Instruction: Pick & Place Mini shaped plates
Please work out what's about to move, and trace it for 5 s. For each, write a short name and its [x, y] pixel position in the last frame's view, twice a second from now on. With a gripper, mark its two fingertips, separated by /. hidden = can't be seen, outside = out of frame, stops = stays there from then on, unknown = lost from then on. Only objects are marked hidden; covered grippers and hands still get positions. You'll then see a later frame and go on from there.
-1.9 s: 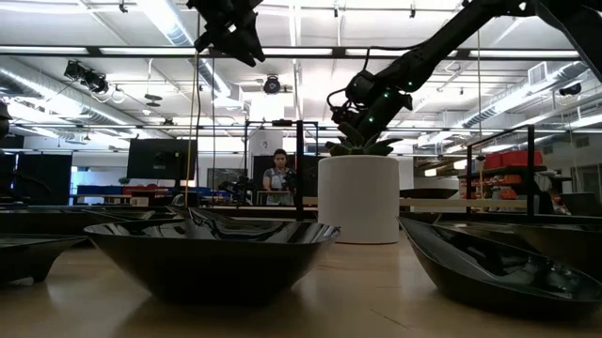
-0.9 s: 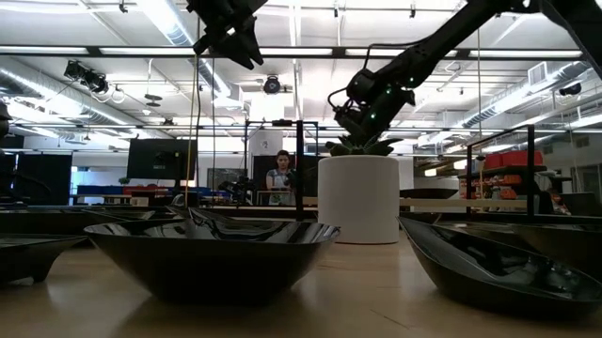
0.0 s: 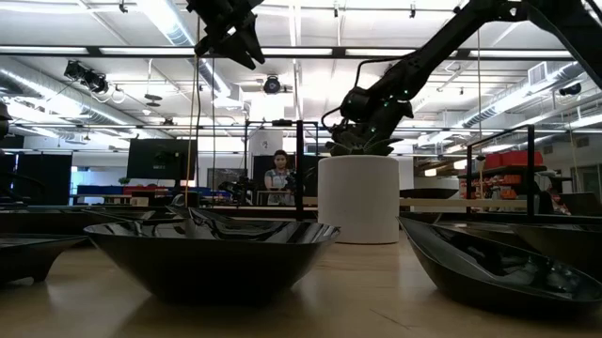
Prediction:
mini black square plate: [487, 237] [487, 237] [487, 237] [487, 237] [487, 237] [487, 237] [487, 237] [487, 237] [487, 237] [489, 238] [505, 168]
robot's left gripper: [256, 68]/[264, 63] [255, 68]/[264, 63] [255, 68]/[264, 63] [255, 68]/[264, 63] [255, 68]/[263, 63] [249, 74]/[257, 69] [231, 83]/[238, 78] [236, 60]/[240, 52] [242, 41]/[246, 30] stops
robot's right gripper: [340, 187]/[340, 187] [346, 184]/[347, 184] [345, 195]/[345, 195] [336, 185]/[336, 185] [328, 179]/[328, 179] [352, 140]/[352, 140] [421, 119]/[422, 119] [524, 114]/[520, 123] [503, 221]/[483, 227] [494, 235]/[492, 235] [500, 158]/[499, 159]

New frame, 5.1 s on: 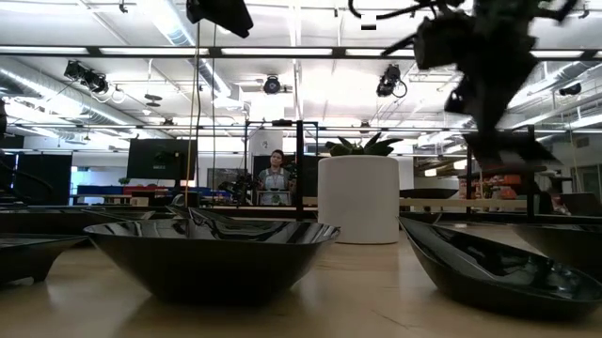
mini black square plate: [509, 150] [401, 122] [390, 158] [396, 169] [401, 177] hidden hidden hidden hidden hidden hidden
robot's left gripper: [249, 36]/[252, 27] [266, 43]/[272, 35] [259, 60]/[268, 53] [254, 68]/[262, 63] stops
robot's right gripper: [483, 135]/[483, 135] [399, 114]/[399, 114] [386, 148]/[386, 148] [389, 163]/[389, 163] [392, 169]/[392, 169] [392, 174]/[391, 175] [396, 151]/[396, 156] [417, 193]/[416, 193] [397, 188]/[397, 188] [438, 163]/[438, 164] [417, 167]/[410, 173]

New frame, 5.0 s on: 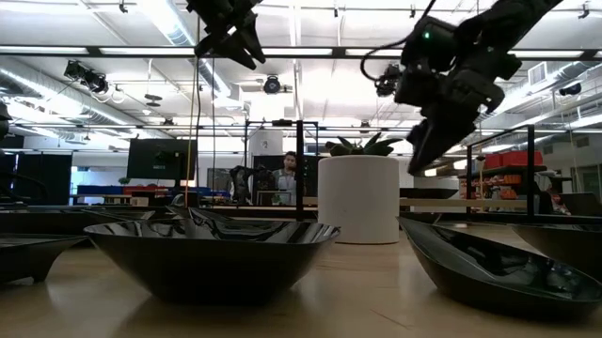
mini black curved plate: [413, 220] [413, 220] [413, 220] [413, 220] [420, 196] [421, 190] [422, 184] [423, 179] hidden hidden hidden
robot's right gripper: [417, 167]/[410, 173] [415, 190]/[410, 191] [411, 214]/[408, 211] [417, 218]/[416, 217] [424, 178]/[424, 178] [417, 114]/[417, 114] [439, 160]/[438, 160] [438, 171]/[437, 171] [441, 170]/[435, 167] [392, 146]/[395, 149] [410, 136]/[412, 141]

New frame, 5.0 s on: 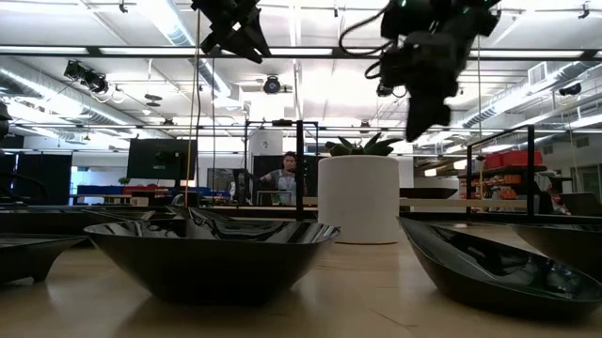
mini black square plate: hidden hidden hidden hidden hidden [461, 137] [394, 154] [397, 176] [400, 183] stops
robot's left gripper: [262, 62]/[270, 56] [254, 62]/[260, 53] [250, 22]/[254, 8] [244, 5]/outside [245, 6]/outside [250, 20]/[256, 11] [250, 58]/[258, 53] [245, 75]/[253, 71] stops
robot's right gripper: [410, 136]/[412, 141] [572, 101]/[579, 111] outside outside outside [414, 115]/[414, 115] [386, 146]/[386, 146] [401, 171]/[401, 171] [396, 172]/[396, 171] [400, 172]/[401, 171] [394, 156]/[399, 156]

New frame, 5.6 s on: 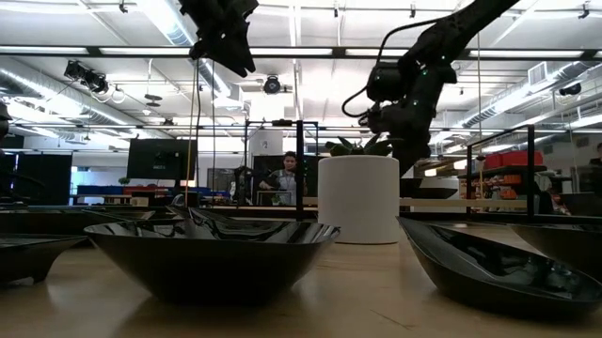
robot's left gripper: [246, 76]/[254, 71] [247, 76]/[254, 71] [254, 71]/[261, 66] [253, 71]/[261, 66] [254, 71]/[261, 66] [254, 71]/[261, 65] [250, 74]/[257, 69] [207, 88]/[213, 84] [185, 52]/[189, 44] [173, 39]/[180, 29] [186, 45]/[197, 35]
robot's right gripper: [394, 179]/[394, 180] [388, 166]/[388, 166] [387, 166]/[387, 166] [398, 189]/[398, 189] [392, 191]/[393, 191] [385, 183]/[385, 183] [350, 137]/[350, 138] [345, 121]/[349, 134] [341, 147]/[338, 152] [325, 201]/[320, 200] [323, 204]/[317, 203]

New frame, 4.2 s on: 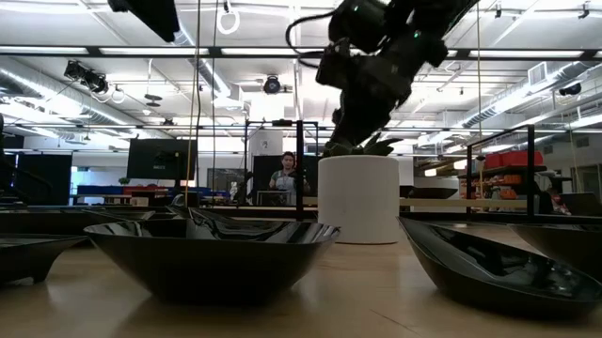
robot's left gripper: [171, 42]/[175, 33] [178, 41]/[188, 30] [189, 48]/[201, 39] [192, 51]/[205, 43] [193, 51]/[206, 43] [195, 50]/[207, 43] [196, 50]/[206, 43] [197, 49]/[206, 43] [200, 50]/[206, 46] [214, 70]/[221, 70] [244, 69]/[253, 65]
robot's right gripper: [327, 160]/[325, 162] [324, 202]/[316, 199] [323, 215]/[316, 214] [330, 227]/[328, 227] [343, 209]/[342, 209] [366, 222]/[364, 223] [353, 219]/[353, 219] [363, 175]/[363, 175] [354, 152]/[354, 152] [349, 180]/[349, 180] [349, 185]/[352, 186]

